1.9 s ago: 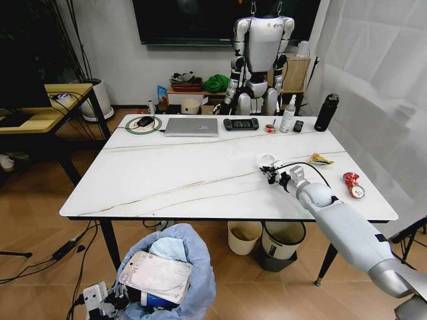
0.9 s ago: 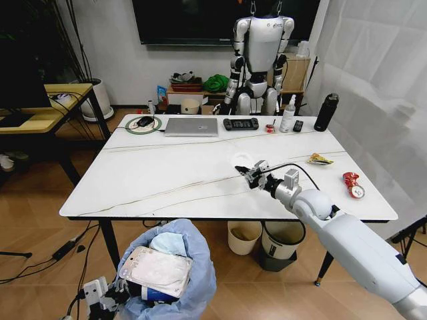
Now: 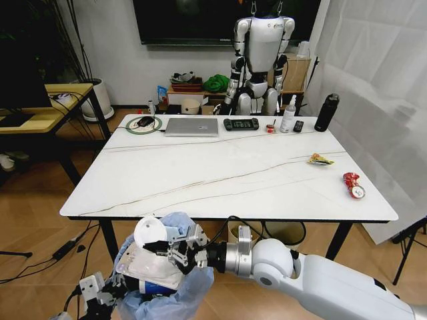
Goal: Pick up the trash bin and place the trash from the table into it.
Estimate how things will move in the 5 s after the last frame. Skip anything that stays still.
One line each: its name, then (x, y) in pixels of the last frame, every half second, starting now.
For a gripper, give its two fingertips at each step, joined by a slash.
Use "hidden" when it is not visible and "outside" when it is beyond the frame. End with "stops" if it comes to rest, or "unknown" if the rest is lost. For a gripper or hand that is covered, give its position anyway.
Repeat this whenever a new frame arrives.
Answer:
trash bin with blue liner: (163, 269) (165, 269) (172, 272) (185, 279) (188, 280) (189, 279) (191, 279) (193, 280) (193, 279) (192, 278) (184, 276)
white plastic cup lid: (150, 233) (163, 253) (173, 256) (188, 265) (191, 266) (192, 265) (192, 265) (195, 266) (195, 265) (193, 264) (186, 261)
crushed red can: (354, 185) (354, 185) (354, 185) (354, 185) (349, 186) (342, 186) (336, 186) (322, 185) (307, 185) (294, 185) (292, 185)
yellow snack wrapper: (320, 159) (320, 159) (320, 159) (320, 159) (316, 160) (310, 160) (304, 160) (292, 159) (278, 159) (267, 159) (266, 159)
robot's left gripper: (124, 263)/(124, 263) (125, 263)/(125, 263) (132, 264)/(132, 264) (146, 266)/(146, 266) (157, 268)/(157, 268) (153, 272)/(153, 272) (153, 269)/(154, 269) (158, 270)/(158, 270) (158, 270)/(158, 270) (157, 270)/(157, 270) (148, 270)/(148, 270)
robot's right gripper: (150, 244)/(150, 244) (160, 241)/(155, 252) (240, 178)/(227, 194) (336, 205)/(314, 213) (355, 247)/(330, 248) (340, 237)/(317, 239) (334, 237)/(312, 239) (337, 235)/(315, 237) (339, 232)/(317, 234) (336, 223)/(315, 225) (330, 193)/(310, 195)

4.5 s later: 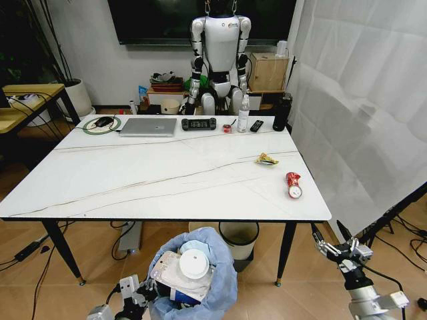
trash bin with blue liner: (192, 278) (184, 276) (176, 274) (174, 272) (174, 272) (175, 272) (176, 271) stops
white plastic cup lid: (193, 264) (186, 261) (179, 259) (177, 257) (177, 257) (177, 257) (178, 255) (181, 257) (181, 256) (181, 251) (182, 250)
crushed red can: (294, 185) (292, 185) (292, 185) (292, 185) (292, 184) (294, 184) (264, 174) (211, 181) (164, 237) (171, 243) (173, 243)
robot's left gripper: (157, 270)/(157, 270) (148, 270)/(148, 270) (139, 270)/(139, 270) (138, 268)/(139, 268) (137, 267)/(138, 267) (138, 267)/(138, 267) (138, 266)/(138, 266) (142, 267)/(142, 267) (141, 264)/(142, 264) stops
robot's right gripper: (336, 223)/(315, 225) (330, 193)/(310, 195) (313, 183)/(294, 184) (306, 187)/(288, 187) (301, 190)/(282, 191) (299, 190)/(288, 190) (293, 181)/(285, 181) (224, 186)/(218, 193) (176, 241)/(170, 253) (187, 239)/(179, 260) (212, 194)/(199, 213)

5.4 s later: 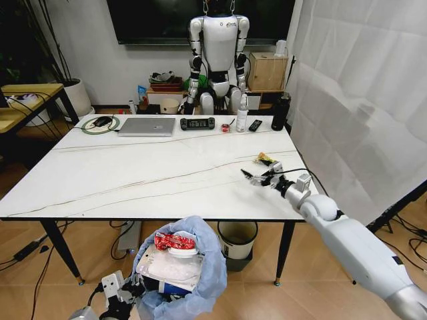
trash bin with blue liner: (179, 270) (180, 271) (180, 271) (180, 271) (180, 271) (179, 270) (178, 270) (178, 270) (180, 271) (180, 274) (175, 282)
white plastic cup lid: (183, 249) (184, 250) (184, 250) (184, 251) (183, 250) (183, 250) (182, 249) (183, 250) (184, 251) (187, 256) (186, 265)
crushed red can: (174, 242) (175, 243) (175, 243) (175, 243) (175, 243) (174, 243) (173, 241) (174, 242) (176, 243) (179, 247) (179, 256)
yellow snack wrapper: (265, 159) (265, 159) (265, 158) (262, 158) (258, 154) (231, 156) (186, 209) (166, 247) (164, 255) (164, 262) (163, 269)
robot's right gripper: (259, 162)/(243, 171) (285, 161)/(269, 167) (275, 159)/(265, 163) (269, 161)/(268, 161) (267, 161)/(267, 161) (251, 153)/(251, 153) (193, 217)/(192, 217) (180, 256)/(180, 257) (188, 234)/(184, 248) (283, 196)/(268, 211) (337, 238)/(314, 243)

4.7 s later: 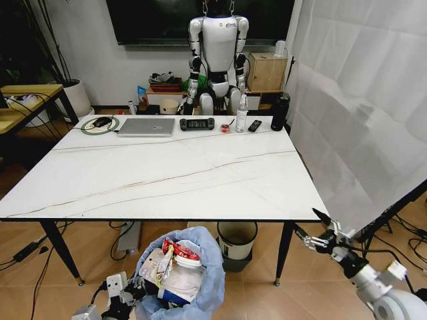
trash bin with blue liner: (179, 277) (173, 284) (172, 281) (171, 278) (175, 280) (176, 282) (175, 284) (173, 285) (167, 286) (160, 288) (157, 289)
white plastic cup lid: (188, 259) (185, 266) (184, 265) (183, 261) (185, 264) (185, 267) (183, 268) (181, 270) (175, 273) (168, 275) (163, 277)
crushed red can: (181, 251) (179, 257) (178, 254) (177, 251) (178, 254) (178, 258) (177, 259) (175, 261) (168, 265) (161, 268) (157, 271)
yellow snack wrapper: (165, 264) (163, 269) (162, 267) (161, 265) (163, 267) (163, 271) (162, 272) (160, 274) (155, 277) (148, 279) (146, 281)
robot's left gripper: (144, 266)/(144, 266) (140, 268)/(141, 268) (141, 264)/(141, 264) (140, 263)/(140, 263) (143, 268)/(143, 268) (143, 274)/(144, 274) (142, 276)/(142, 276) (142, 277)/(142, 277) (135, 283)/(135, 283) (128, 289)/(128, 289) (128, 289)/(128, 289)
robot's right gripper: (311, 210)/(292, 222) (343, 247)/(319, 251) (348, 250)/(323, 252) stops

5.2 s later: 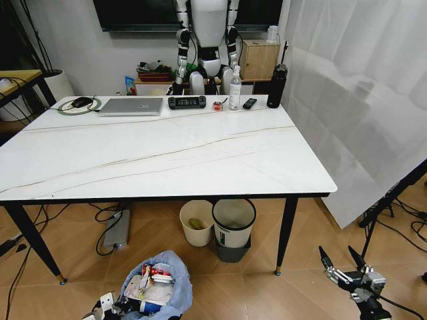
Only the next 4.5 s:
trash bin with blue liner: (155, 289) (154, 291) (153, 290) (151, 289) (149, 288) (147, 289) stops
robot's left gripper: (127, 291)/(127, 291) (126, 294)/(126, 294) (125, 292)/(125, 292) (124, 291)/(124, 291) (122, 291)/(122, 291) (119, 290)/(119, 290) (113, 292)/(122, 287) (90, 292)/(113, 283) (94, 249)/(123, 249) (94, 249)/(123, 249)

